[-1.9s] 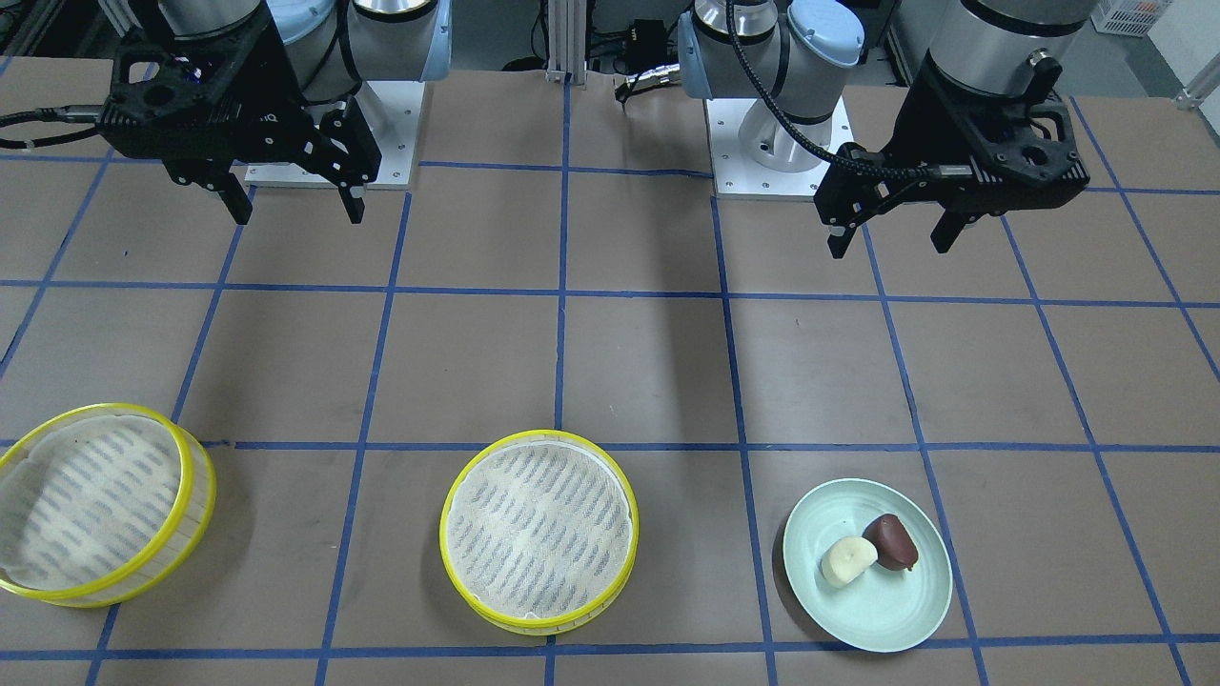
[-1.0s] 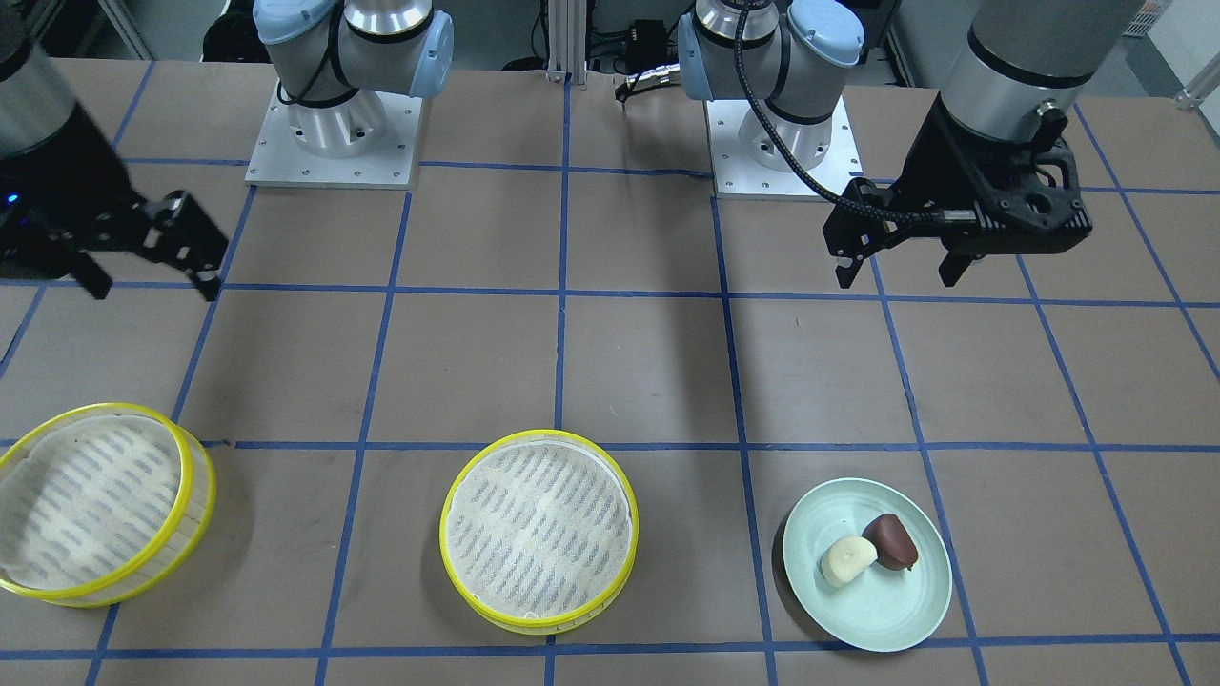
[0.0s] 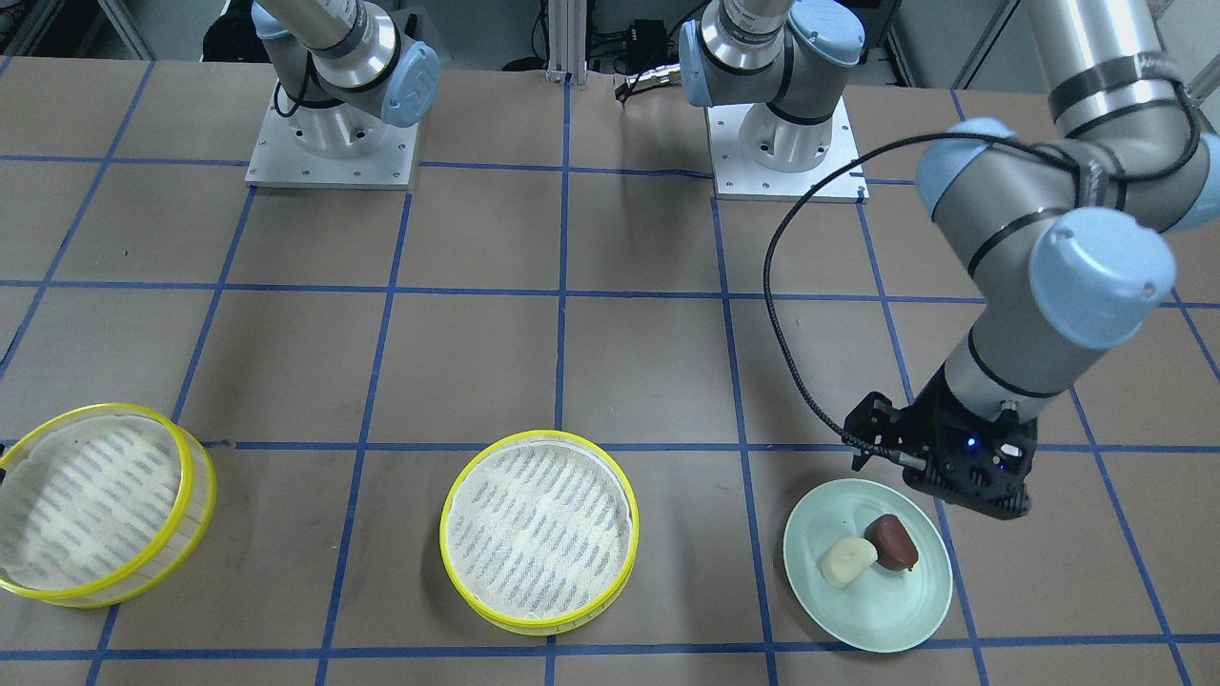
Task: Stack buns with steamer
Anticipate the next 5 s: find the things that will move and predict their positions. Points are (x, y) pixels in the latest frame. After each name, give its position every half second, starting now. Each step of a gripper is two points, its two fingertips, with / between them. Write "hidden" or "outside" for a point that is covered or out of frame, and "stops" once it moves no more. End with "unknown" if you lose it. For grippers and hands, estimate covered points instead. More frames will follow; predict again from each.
white bun: (848, 560) (844, 561) (821, 568) (798, 575) (765, 579) (662, 561) (604, 554) (600, 560) stops
yellow-rimmed steamer tray: (101, 503) (101, 503) (99, 500) (97, 498) (97, 494) (113, 483) (131, 474) (150, 470) (169, 465) (326, 486) (450, 502)
robot's left gripper: (942, 494)/(857, 465) (893, 562)/(821, 523) (877, 580)/(823, 549) (853, 575)/(839, 569) (769, 572)/(758, 570) (637, 547)/(631, 547) (593, 538)/(585, 539) (613, 529)/(551, 536) (622, 524)/(551, 530) (728, 521)/(653, 525) (889, 524)/(812, 530)
robot's right gripper: outside (20, 501)/outside (15, 514)/outside (7, 514)/outside outside outside (34, 476)/(26, 476) (47, 472)/(38, 473) (69, 462)/(60, 462) (204, 465)/(196, 464) (380, 488)/(373, 487)

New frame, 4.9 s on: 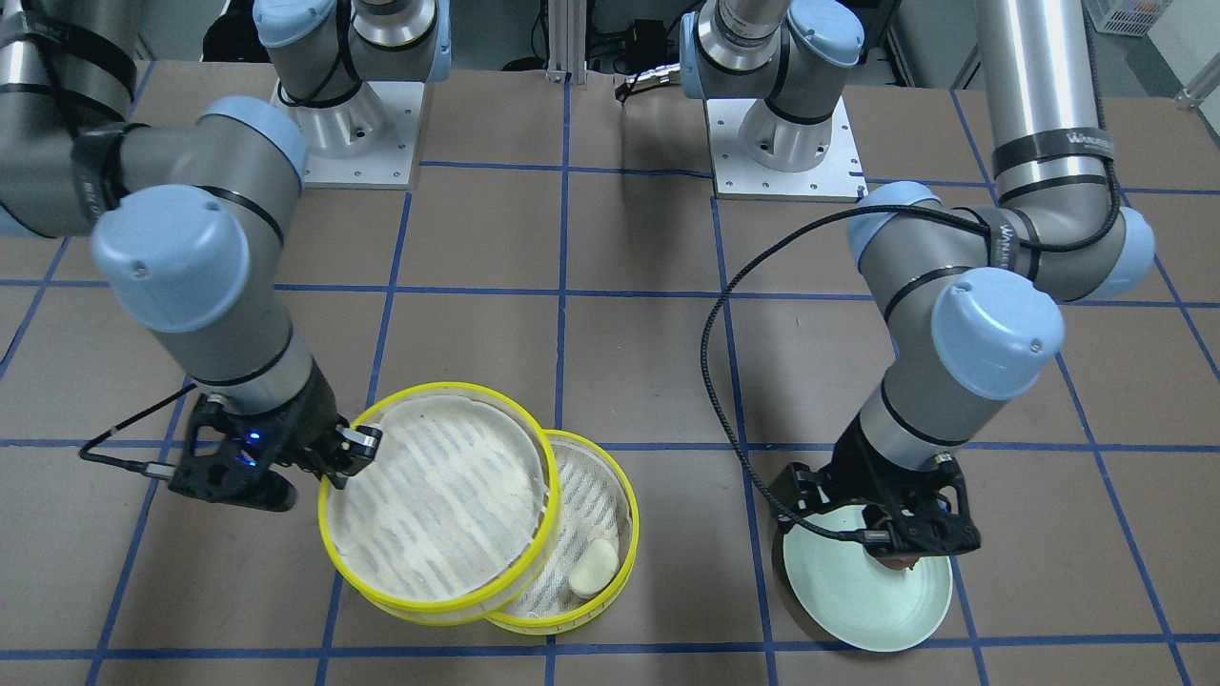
brown bun: (890, 541) (891, 542) (891, 542) (892, 543) (863, 551) (789, 539) (680, 513) (580, 488) (587, 490) (592, 486) (598, 482)
yellow-rimmed steamer tray: (440, 501) (472, 506) (503, 510) (534, 514) stops
robot's left gripper: (851, 523)/(773, 527) (935, 527)/(864, 538) (918, 530)/(858, 550) (899, 542)/(874, 551) (891, 555)/(882, 560) (773, 538)/(767, 542) (617, 505)/(611, 508) (576, 476)/(542, 491) (594, 467)/(527, 494) (623, 465)/(551, 485) (783, 445)/(701, 455)
robot's right gripper: (338, 477)/(330, 476) (434, 501)/(427, 499) (443, 490)/(437, 488) (445, 483)/(439, 481) (453, 483)/(431, 476) (459, 465)/(385, 450) (363, 342)/(265, 340) (330, 254)/(221, 261) (334, 244)/(225, 253) stops

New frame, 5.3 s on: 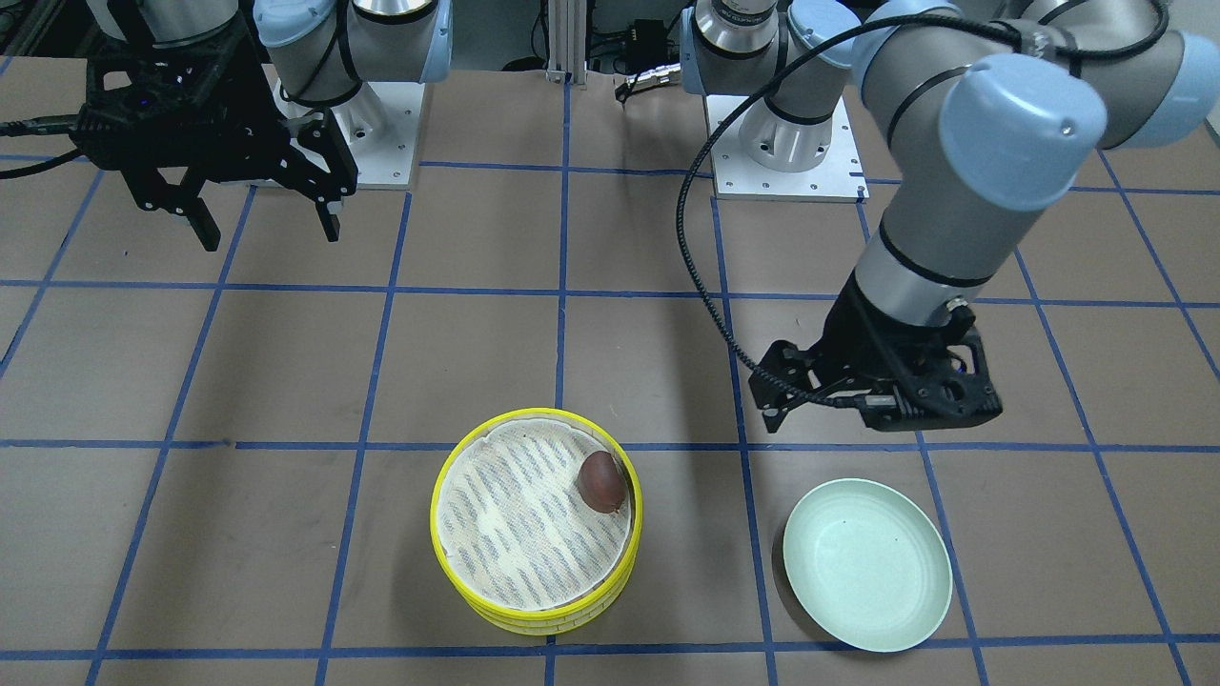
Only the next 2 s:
robot's left gripper: (873, 413)/(784, 418) (939, 353)/(845, 355) (940, 325)/(845, 327) (938, 303)/(843, 305) (935, 295)/(840, 297)

